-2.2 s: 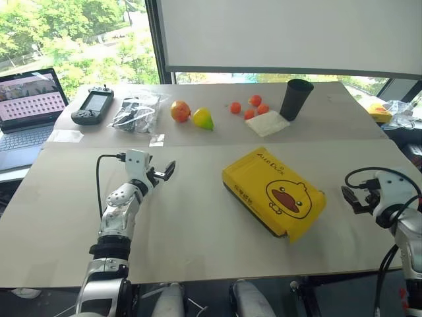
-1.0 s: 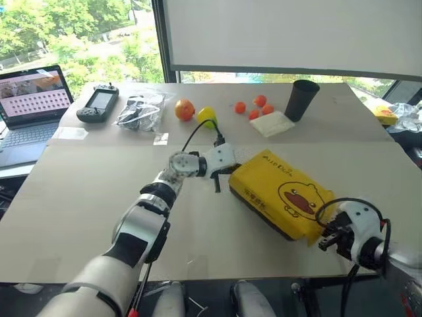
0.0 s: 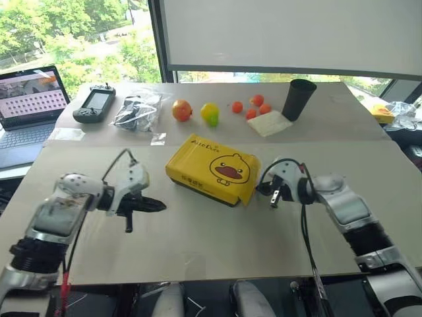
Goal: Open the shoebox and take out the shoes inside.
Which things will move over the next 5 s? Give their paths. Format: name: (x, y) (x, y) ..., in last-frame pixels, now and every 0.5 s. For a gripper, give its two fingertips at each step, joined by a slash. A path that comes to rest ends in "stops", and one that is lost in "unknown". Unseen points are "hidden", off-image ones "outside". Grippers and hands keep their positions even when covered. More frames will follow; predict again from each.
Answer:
yellow and black shoebox: (213, 170) (218, 171) (217, 179) (214, 184) (214, 184) (213, 182) (212, 177) (213, 174) stops
pink shoe with white sole: hidden hidden hidden hidden hidden hidden (213, 190) (214, 190) (212, 190) (211, 190) (219, 168)
yellow-green pear: (210, 114) (208, 118) (205, 118) (203, 119) (200, 121) stops
left gripper: (162, 203)/(167, 208) (169, 158)/(172, 162) (174, 179)/(176, 183) (158, 187)/(160, 195) (139, 182)/(145, 197) (136, 182)/(147, 201) (137, 186)/(149, 203) (142, 180)/(153, 198) (143, 166)/(155, 188) (144, 151)/(156, 177) (150, 149)/(160, 175)
right gripper: (255, 189)/(258, 186) (262, 187)/(265, 184) (256, 190)/(259, 187) (263, 197)/(265, 194) (269, 203)/(270, 200) (256, 191)/(256, 187) (256, 151)/(258, 148) (246, 130)/(251, 126) (216, 159)/(224, 148) (186, 187)/(198, 170) (203, 157)/(213, 145)

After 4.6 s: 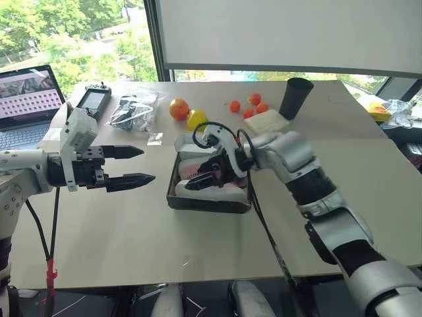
pink shoe with white sole: (211, 190) (221, 162) (232, 135) (270, 98) (284, 127) (299, 155) (305, 167) stops
left gripper: (144, 152)/(156, 178) (151, 149)/(162, 175) (159, 145)/(167, 172) (167, 141)/(175, 169) (166, 129)/(175, 157) (165, 117)/(176, 145) (153, 121)/(166, 148) (142, 134)/(157, 159) (138, 135)/(154, 161) (140, 134)/(156, 160) (146, 135)/(161, 161)
right gripper: (185, 188)/(197, 171) (208, 150)/(217, 138) (232, 112)/(237, 105) (277, 67)/(280, 63) (279, 104)/(284, 100) (281, 141)/(288, 137) (241, 157)/(250, 140) (206, 174)/(212, 154) (192, 180)/(198, 164) (193, 178)/(198, 166) (195, 176)/(199, 168)

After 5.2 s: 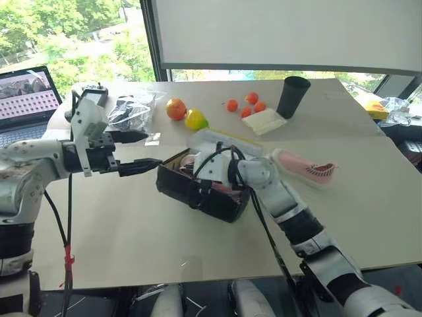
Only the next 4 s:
yellow and black shoebox: (208, 175) (214, 169) (200, 162) (196, 170) (196, 174) (196, 174) (192, 176) stops
pink shoe with white sole: (211, 176) (216, 164) (204, 143) (177, 148) (204, 111) (324, 98) (340, 122) (359, 147) (359, 147)
left gripper: (148, 135)/(163, 161) (152, 136)/(164, 161) (153, 136)/(166, 161) (154, 137)/(166, 162) (154, 137)/(166, 162) (164, 138)/(175, 164) (167, 142)/(177, 167) (166, 144)/(176, 170) (134, 118)/(156, 137)
right gripper: (195, 175)/(198, 168) (200, 160)/(204, 155) (196, 137)/(199, 133) (177, 133)/(180, 129) (204, 94)/(208, 89) (343, 71)/(345, 65) (357, 102)/(360, 96) (351, 141)/(352, 134) (365, 114)/(387, 110)

